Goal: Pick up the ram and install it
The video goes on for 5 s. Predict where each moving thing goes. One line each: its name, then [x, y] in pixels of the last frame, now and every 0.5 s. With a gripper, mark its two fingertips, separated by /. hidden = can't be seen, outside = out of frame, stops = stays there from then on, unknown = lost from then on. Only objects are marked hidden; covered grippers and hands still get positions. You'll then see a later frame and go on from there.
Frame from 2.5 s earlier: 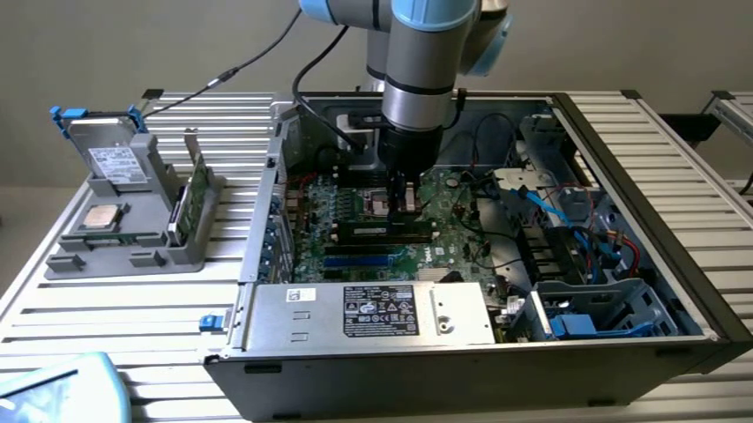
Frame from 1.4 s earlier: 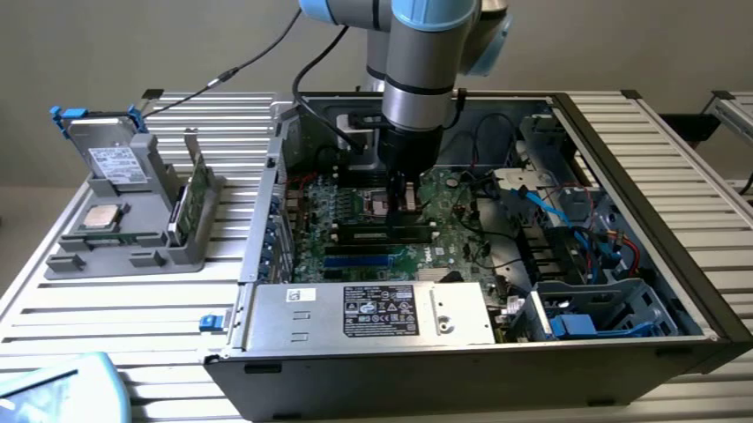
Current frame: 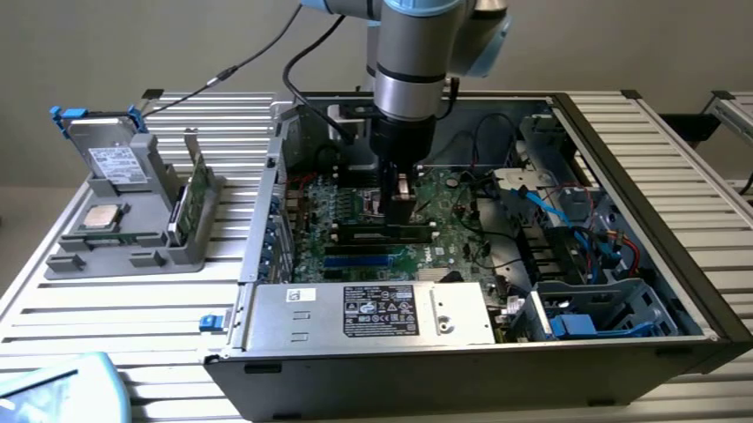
gripper: [385, 213]/[389, 234] [381, 211]/[385, 231] [382, 218]/[384, 227] [383, 222]/[383, 222] [383, 222]/[383, 222] [383, 222]/[383, 222] [386, 223]/[387, 223] [395, 224]/[395, 224] [405, 224]/[405, 224] stops

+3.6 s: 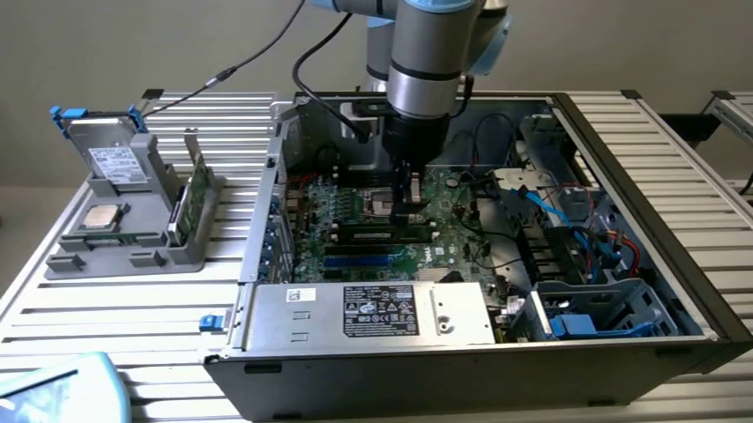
gripper: [398, 224]/[398, 224] [405, 224]/[405, 224] [405, 226]/[405, 226] [405, 227]/[405, 227] [405, 228]/[405, 228] [405, 228]/[405, 228] [406, 222]/[406, 222] [401, 221]/[401, 221] [393, 221]/[393, 221] [385, 221]/[385, 222] [379, 222]/[379, 222]

